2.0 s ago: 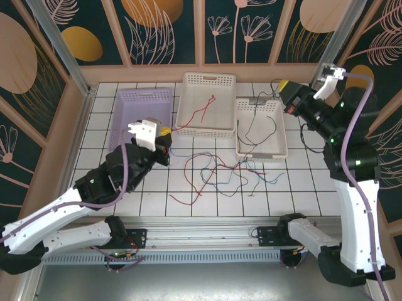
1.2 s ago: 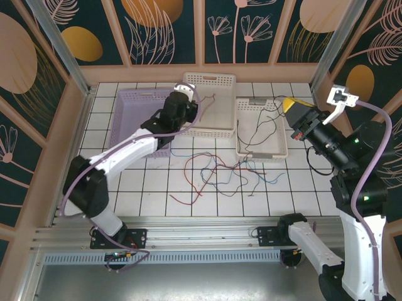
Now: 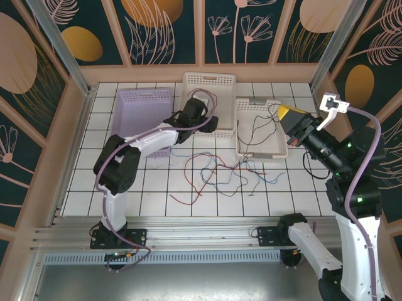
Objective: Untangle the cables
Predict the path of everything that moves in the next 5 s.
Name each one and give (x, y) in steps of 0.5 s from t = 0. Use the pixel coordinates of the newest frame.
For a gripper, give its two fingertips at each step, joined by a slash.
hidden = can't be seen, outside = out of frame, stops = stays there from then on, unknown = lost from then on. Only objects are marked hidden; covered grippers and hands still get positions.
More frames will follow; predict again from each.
black cable: (258, 129) (258, 128) (260, 128) (261, 127) (262, 127) (266, 127) (277, 124) (273, 121) (270, 119) (267, 117) (262, 118)
red cable: (214, 181) (214, 181) (214, 181) (214, 181) (214, 181) (211, 183) (199, 184) (192, 182) (184, 181) (179, 180) (189, 183)
red cable: (200, 167) (200, 167) (200, 167) (200, 167) (200, 168) (198, 168) (191, 171) (188, 170) (185, 170) stops
black cable: (226, 180) (226, 180) (226, 180) (226, 180) (226, 180) (223, 181) (212, 184) (208, 183) (204, 183) (202, 184) (205, 187)
blue cable: (242, 175) (242, 175) (242, 175) (242, 175) (242, 175) (238, 174) (226, 174) (217, 173) (208, 172) (201, 172) (212, 181)
blue cable: (217, 166) (217, 166) (217, 166) (217, 166) (217, 166) (216, 166) (212, 168) (207, 166) (202, 165) (198, 164) (202, 168)
robot's left gripper: (196, 116)/(213, 120) (196, 128)/(215, 134) (216, 163)/(233, 173) (221, 167)/(238, 177) (231, 167)/(237, 171) (221, 178)/(221, 178) (207, 171)/(207, 171) (181, 164)/(181, 164) (172, 163)/(172, 163) (177, 159)/(188, 160) (209, 171)/(221, 180)
robot's right gripper: (280, 107)/(280, 107) (282, 106)/(282, 106) (284, 103)/(284, 103) (286, 102)/(286, 102) (288, 101)/(288, 101) (293, 101)/(293, 101) (325, 91)/(325, 91) (333, 81)/(333, 81) (348, 73)/(349, 73) (298, 81)/(298, 81) (284, 89)/(285, 89)

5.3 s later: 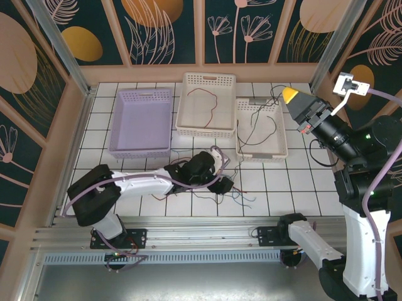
black cable: (258, 119) (260, 120) (272, 125) (301, 129) (280, 121) (259, 114) (262, 113) (264, 109) (263, 103) (280, 109) (271, 112)
red cable: (196, 185) (195, 185) (191, 187) (173, 190) (171, 187) (168, 184) stops
red cable: (185, 169) (185, 169) (185, 167) (166, 171) (173, 170) (181, 169) stops
black cable: (208, 189) (208, 189) (212, 189) (200, 189) (198, 181) (197, 172) stops
blue cable: (220, 187) (222, 187) (222, 189) (203, 184) (203, 173) (202, 163) (207, 158) (205, 162) stops
blue cable: (205, 171) (205, 171) (205, 172) (192, 172) stops
robot's left gripper: (219, 172)/(231, 183) (223, 176)/(232, 185) (220, 179)/(220, 180) (197, 175)/(197, 175) (200, 153)/(201, 153) (199, 151)/(199, 152) (203, 145)/(204, 145) (201, 149)/(201, 150) stops
robot's right gripper: (285, 89)/(285, 89) (286, 90)/(286, 90) (309, 88)/(309, 88) (329, 85)/(329, 86) (307, 74)/(307, 74) (285, 81)/(285, 81) (292, 73)/(292, 73) (297, 70)/(297, 70) (300, 66)/(300, 66) (314, 58)/(314, 58) (294, 76)/(295, 76)

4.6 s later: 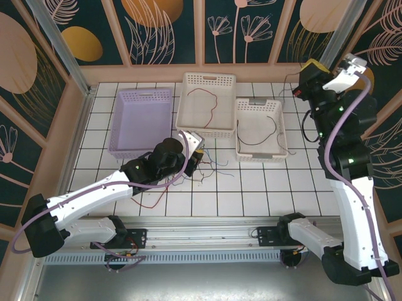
black cable: (285, 110) (268, 112) (262, 122) (261, 126) (256, 133) (256, 137) stops
red cable: (170, 184) (170, 184) (170, 184) (170, 184) (170, 185) (170, 185) (171, 185) (173, 186) (177, 186) (181, 186) (182, 187)
black cable: (199, 172) (199, 172) (199, 172) (199, 172) (200, 174) (200, 174) (201, 175) (203, 175) (207, 176) (212, 177) (212, 178)
blue cable: (205, 163) (205, 163) (205, 163) (206, 164) (206, 166) (206, 167) (209, 168) (211, 168) (215, 168) (218, 168) (219, 170)
blue cable: (191, 169) (191, 169) (191, 169) (191, 170) (192, 172) (192, 172) (193, 173) (195, 174) (198, 175) (200, 176) (200, 177)
robot's left gripper: (201, 151)/(201, 151) (201, 151)/(201, 152) (201, 151)/(201, 151) (201, 152)/(201, 152) (202, 155)/(202, 155) (202, 155)/(203, 156) (204, 157)/(205, 157) (208, 160)/(208, 160) (204, 156)/(211, 164) (198, 149)/(209, 161) (209, 157)/(215, 165)
robot's right gripper: (309, 61)/(310, 61) (294, 76)/(295, 76) (281, 97)/(281, 97) (275, 105)/(275, 105) (268, 120)/(269, 121) (259, 121)/(269, 126) (227, 146)/(236, 146) (207, 166)/(212, 164) (218, 159)/(218, 159) (223, 160)/(223, 160) (222, 163)/(222, 163)

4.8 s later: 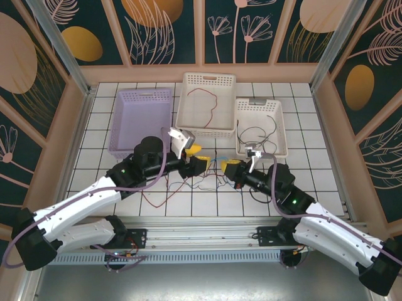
red cable: (182, 187) (182, 187) (182, 187) (181, 188) (181, 188) (181, 188) (180, 188) (178, 186) (178, 186) (185, 186) (207, 178)
black cable: (212, 177) (212, 178) (212, 178) (212, 179) (211, 178) (209, 178) (208, 176) (208, 174) (209, 174) (218, 171) (247, 166)
blue cable: (219, 170) (219, 170) (220, 171) (219, 171) (218, 171) (217, 170) (215, 169) (213, 167) (213, 166) (217, 166) (225, 160)
robot's left gripper: (201, 148)/(210, 159) (213, 164)/(216, 170) (211, 163)/(216, 172) (210, 163)/(214, 169) (210, 164)/(212, 166) (211, 165)/(211, 165) (208, 161)/(208, 161) (207, 159)/(207, 159) stops
robot's right gripper: (222, 163)/(222, 163) (222, 163)/(222, 162) (222, 164)/(222, 164) (221, 165)/(222, 165) (221, 165)/(221, 165) (221, 166)/(221, 165) (220, 167)/(227, 161) (215, 168)/(221, 163) (207, 171)/(213, 167) (228, 156)/(228, 156) (256, 140)/(256, 140)

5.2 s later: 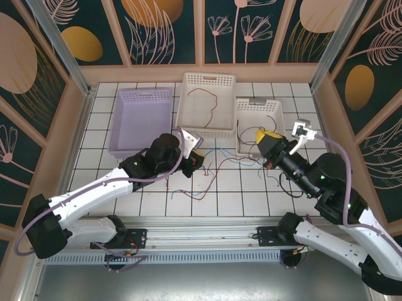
red cable: (219, 174) (215, 177) (211, 180) (203, 177) (202, 177) (202, 177) (202, 177) (202, 178) (202, 178) (203, 179) (205, 179)
black cable: (263, 164) (249, 169) (235, 173) (231, 169) (230, 174) (230, 176) stops
blue cable: (228, 157) (225, 157) (222, 157) (209, 150) (201, 148) (201, 148) (201, 148) (201, 148) (200, 150) (201, 156) (200, 162)
robot's left gripper: (204, 157)/(204, 157) (206, 159)/(206, 159) (203, 156)/(203, 156) (193, 149)/(193, 149) (186, 147)/(186, 147) (186, 146)/(186, 146) (186, 147)/(186, 147) (185, 147)/(185, 147) (182, 149)/(182, 149) (177, 146)/(189, 148) (189, 167)/(200, 172)
robot's right gripper: (257, 132)/(257, 132) (222, 124)/(222, 124) (214, 122)/(214, 122) (217, 148)/(217, 148) (210, 156)/(218, 153) (196, 169)/(202, 164) (193, 172)/(199, 168) (200, 170)/(200, 169) (214, 168)/(214, 168) (213, 173)/(213, 173) (212, 166)/(212, 166)

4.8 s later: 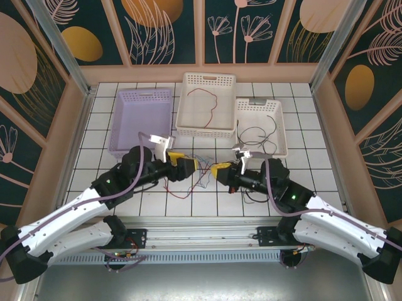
blue cable: (201, 163) (199, 160) (197, 155) (191, 152) (188, 158) (187, 160) (187, 155) (187, 148) (186, 144) (184, 142) (178, 143)
blue cable: (199, 172) (195, 168) (191, 164) (187, 164) (184, 171) (182, 174) (181, 171) (181, 168) (182, 166) (179, 166) (187, 166)
robot's left gripper: (184, 156)/(197, 160) (190, 169)/(201, 175) (192, 168)/(202, 175) (185, 157)/(196, 169) (172, 149)/(185, 159) (181, 156)/(191, 164) (180, 155)/(180, 155) (173, 144)/(173, 144) (172, 141)/(172, 141) (172, 141)/(172, 141) (147, 131)/(147, 131)
robot's right gripper: (212, 169)/(212, 169) (211, 162)/(211, 162) (207, 146)/(207, 146) (199, 142)/(199, 142) (195, 154)/(195, 154) (195, 157)/(195, 156) (200, 153)/(200, 153) (199, 168)/(205, 164) (183, 182)/(190, 177) (184, 174)/(184, 174) (203, 175)/(203, 175)

